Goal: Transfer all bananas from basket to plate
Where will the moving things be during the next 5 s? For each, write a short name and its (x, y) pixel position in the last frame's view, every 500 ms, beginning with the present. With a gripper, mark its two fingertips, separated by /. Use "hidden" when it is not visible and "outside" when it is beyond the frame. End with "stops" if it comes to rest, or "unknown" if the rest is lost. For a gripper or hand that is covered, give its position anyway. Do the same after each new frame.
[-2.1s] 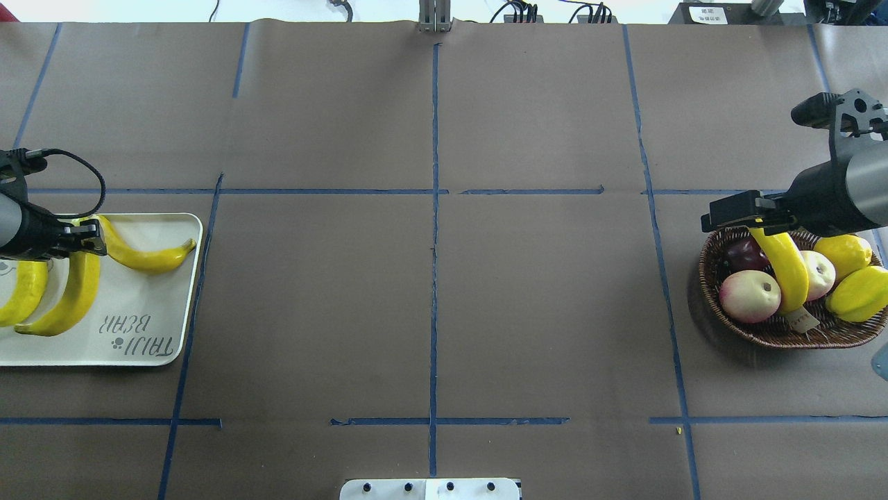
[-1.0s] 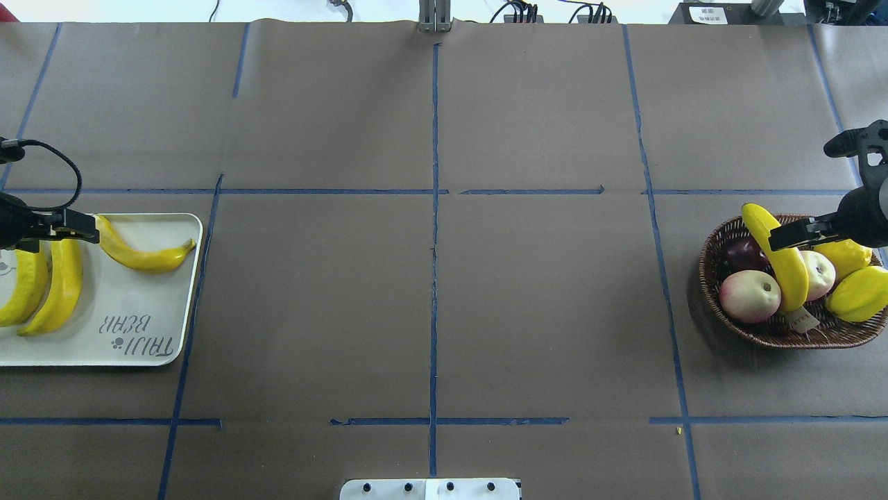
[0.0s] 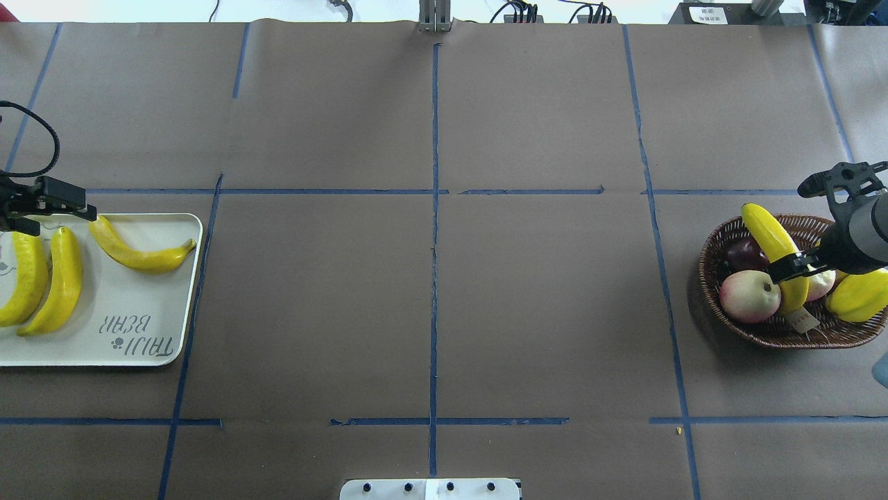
large yellow banana: (781, 256) (789, 249) (798, 243) (811, 230) (750, 186) (565, 168) (454, 221) (427, 245) (423, 250) (433, 257) (424, 233)
robot's left gripper: (39, 229)/(92, 216) (41, 229)/(94, 215) (41, 228)/(93, 215) (46, 224)/(99, 211) (99, 200)/(149, 181) (202, 194)/(243, 165) (291, 172)/(330, 132) (387, 190)/(429, 143) (429, 229)/(470, 188) (440, 221)/(462, 200) (426, 197)/(443, 179)
robot's right gripper: (772, 278)/(825, 265) (781, 280)/(806, 274) (788, 274)/(809, 269) (815, 254)/(837, 250) (756, 207)/(776, 209) (558, 189)/(580, 197) (429, 251)/(452, 258) (406, 280)/(429, 287) (406, 281)/(429, 287) (409, 279)/(433, 286) (413, 276)/(471, 294)

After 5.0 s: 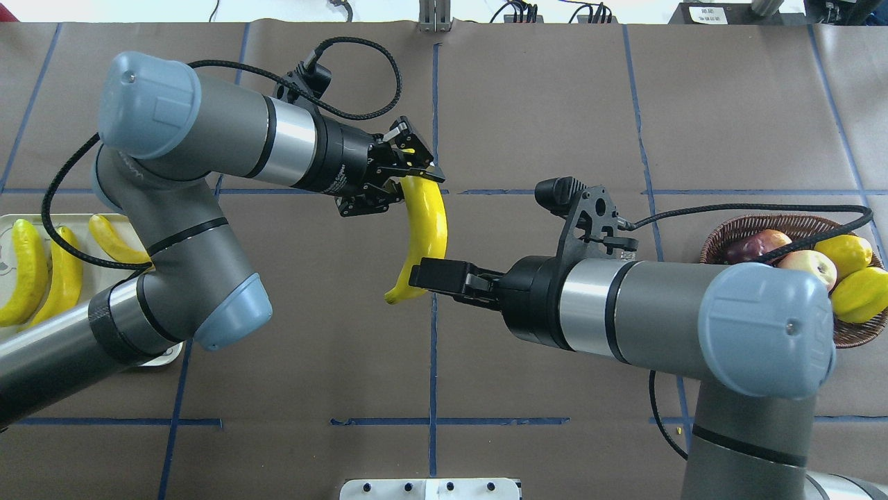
large yellow banana: (423, 231) (321, 223) (147, 263) (97, 283) (90, 302) stops
robot's left gripper: (424, 195)/(441, 178) (326, 182)/(343, 169) (158, 223)/(178, 216) (95, 242)/(116, 236) (80, 244)/(126, 233) (74, 227)/(130, 214) outside/(42, 167) outside outside outside outside
robot's right gripper: (415, 277)/(473, 295) (504, 244)/(557, 267) (622, 188)/(679, 202) (706, 167)/(768, 164) (748, 156)/(811, 150) (845, 146)/outside outside outside outside outside outside

